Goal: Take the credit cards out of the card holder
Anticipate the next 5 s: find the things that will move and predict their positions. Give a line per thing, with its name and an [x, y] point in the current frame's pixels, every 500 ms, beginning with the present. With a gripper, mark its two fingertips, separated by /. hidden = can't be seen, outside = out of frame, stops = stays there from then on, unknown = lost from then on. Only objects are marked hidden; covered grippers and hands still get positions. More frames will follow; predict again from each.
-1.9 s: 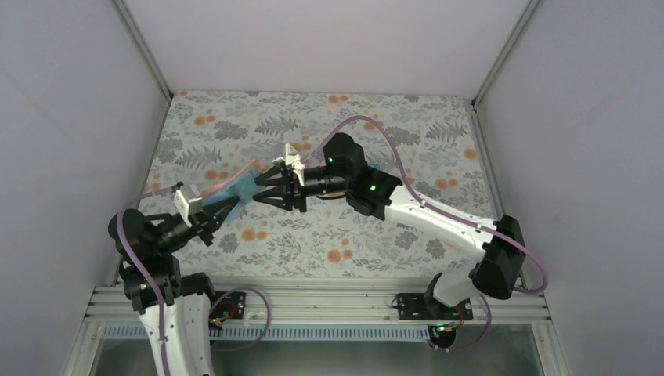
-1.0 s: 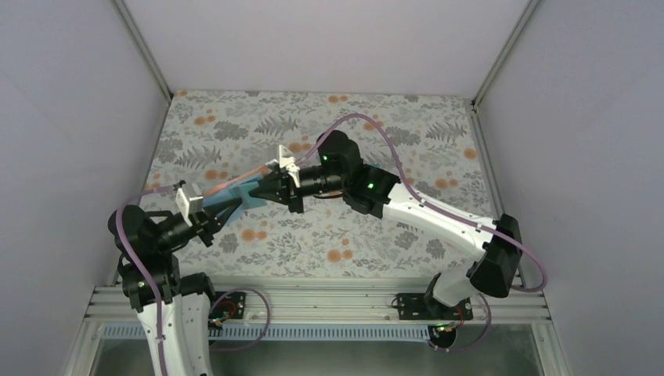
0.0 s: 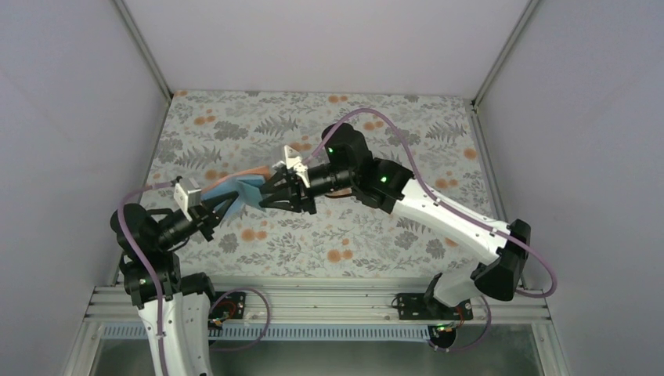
green credit card: [250, 192] [242, 193] [236, 193] [232, 194] [230, 200] [230, 201] [229, 203] [227, 206] [226, 207] [228, 202] [231, 197]
robot's right gripper: [261, 204]/[260, 192] [247, 209]/[246, 196] [237, 213]/[238, 192] [232, 209]/[238, 184] [234, 214]/[237, 185] [241, 217]/[241, 188] [241, 210]/[241, 185] [241, 213]/[238, 196] [240, 215]/[237, 201] [233, 214]/[234, 189] [237, 215]/[241, 188]

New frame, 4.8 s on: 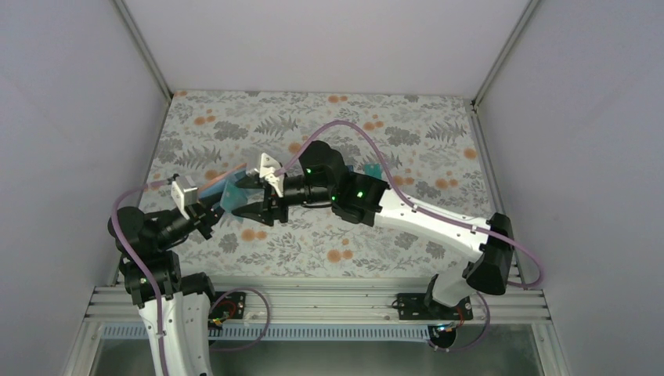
blue and orange card holder: [225, 189] [228, 185] [226, 190] [228, 193] [228, 194] [229, 195] [236, 194] [243, 193] stops
green credit card: [233, 196] [230, 200] [231, 203] [232, 206] [232, 208] [232, 208] [241, 205] [249, 201] stops
robot's left gripper: [234, 188]/[235, 190] [234, 187]/[235, 189] [235, 190]/[236, 192] [237, 193]/[238, 195] [238, 195]/[239, 197] [236, 192]/[237, 194] [232, 186]/[240, 197] [236, 190]/[246, 209] [240, 194]/[249, 224] [237, 190]/[243, 203] [239, 194]/[241, 197]
robot's right gripper: [233, 212]/[237, 186] [239, 214]/[244, 185] [238, 218]/[236, 192] [237, 208]/[236, 197] [240, 212]/[238, 199] [236, 197]/[236, 195] [252, 198]/[252, 197] [265, 192]/[265, 191] [262, 192]/[262, 191] [257, 189]/[257, 188] [256, 190]/[257, 185]

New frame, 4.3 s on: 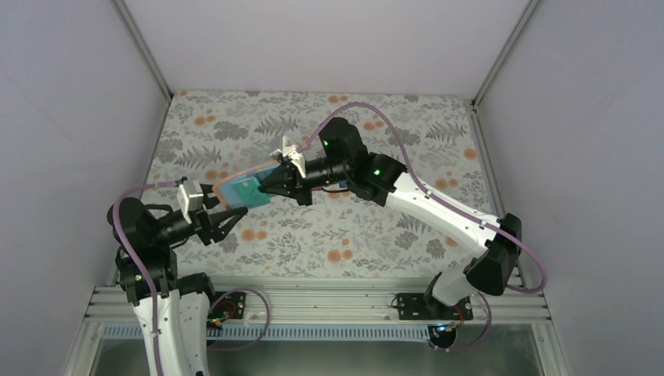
green credit card: [250, 192] [249, 195] [249, 198] [248, 201] [249, 201] [254, 200] [254, 199] [253, 199] [254, 199] [269, 187] [327, 172]
robot's left gripper: [235, 187]/[246, 208] [239, 194]/[241, 197] [240, 197]/[242, 199] [241, 200]/[243, 202] [241, 199]/[243, 204] [242, 203]/[243, 206] [243, 204]/[244, 206] [243, 204]/[244, 207] [242, 203]/[243, 206] [242, 202]/[243, 204] [225, 183]/[227, 184]
robot's right gripper: [259, 189]/[260, 188] [256, 191]/[256, 189] [258, 190]/[259, 183] [258, 191]/[258, 185] [257, 196]/[257, 194] [265, 196]/[265, 195] [268, 194]/[268, 191] [266, 194]/[267, 188] [264, 199]/[264, 198] [280, 188]/[280, 187] [362, 126]/[363, 126]

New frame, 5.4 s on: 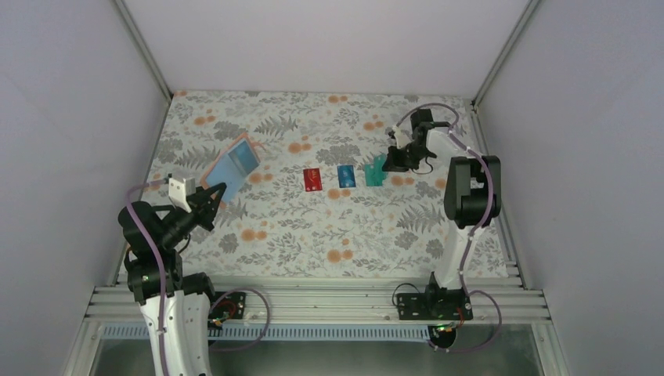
blue and orange card holder: [231, 168] [231, 168] [231, 168] [234, 168] [240, 174] [248, 181] [249, 183] [247, 182] [244, 180] [246, 180] [249, 181]
robot's left gripper: [221, 183]/[223, 184] [221, 183]/[223, 184] [221, 182]/[223, 183] [223, 183]/[225, 184] [235, 189]/[236, 192] [236, 191]/[237, 193] [235, 190]/[237, 193] [235, 190]/[237, 193] [236, 191]/[237, 193] [238, 195]/[244, 207] [239, 197]/[240, 200]
robot's right gripper: [384, 169]/[384, 169] [387, 173]/[387, 173] [388, 175]/[389, 175] [391, 172]/[403, 173] [331, 149]/[343, 131] [287, 200]/[287, 166] [276, 193]/[283, 161] [271, 203]/[274, 171] [249, 197]/[252, 173] [249, 182]/[249, 181] [253, 181]/[253, 180]

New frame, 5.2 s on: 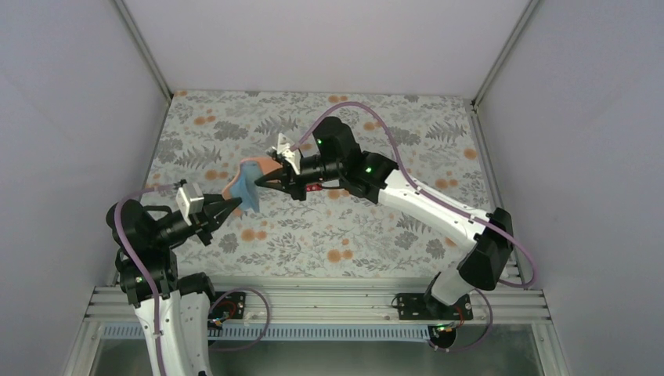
robot's left gripper: [238, 195]/[239, 198] [232, 186]/[234, 188] [232, 185]/[234, 188] [233, 187]/[234, 189] [228, 180]/[242, 199] [227, 179]/[240, 195] [232, 185]/[241, 197] [234, 187]/[235, 188] [233, 186]/[234, 188] [234, 187]/[236, 189] [230, 182]/[240, 196]
robot's right gripper: [256, 183]/[256, 182] [258, 198]/[264, 168] [244, 193]/[259, 157] [243, 187]/[250, 169] [244, 194]/[250, 175] [247, 202]/[252, 182] [245, 202]/[249, 182] [250, 198]/[257, 173] [255, 189]/[269, 158] [263, 177]/[275, 153] [270, 177]/[271, 175]

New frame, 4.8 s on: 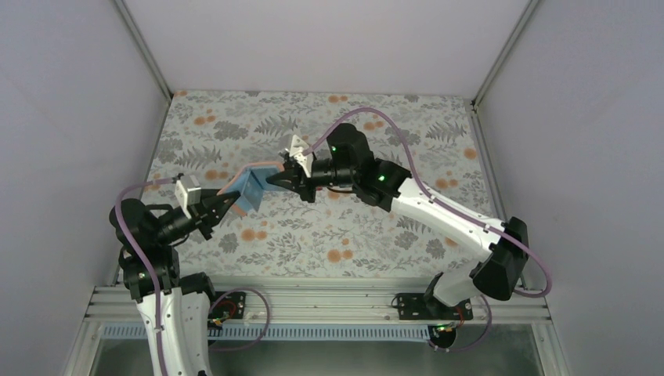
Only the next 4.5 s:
blue and orange card holder: [251, 184] [246, 175] [247, 182] [230, 169] [213, 158] [178, 126] [200, 152] [231, 160] [247, 168] [249, 169]
robot's left gripper: [236, 190]/[237, 192] [226, 179]/[244, 201] [237, 192]/[238, 194] [214, 178]/[216, 178] [201, 172]/[204, 172] [151, 129]/[155, 130] [191, 155]/[194, 156] [228, 162]/[230, 163] [241, 175]/[242, 177] [242, 178]/[243, 180]
robot's right gripper: [268, 179]/[268, 177] [267, 168]/[268, 166] [267, 182]/[267, 180] [294, 149]/[301, 140] [235, 206]/[233, 192] [263, 193]/[266, 176] [241, 187]/[243, 176] [229, 164]/[232, 157] [254, 171]/[255, 161] [259, 177]/[259, 171]

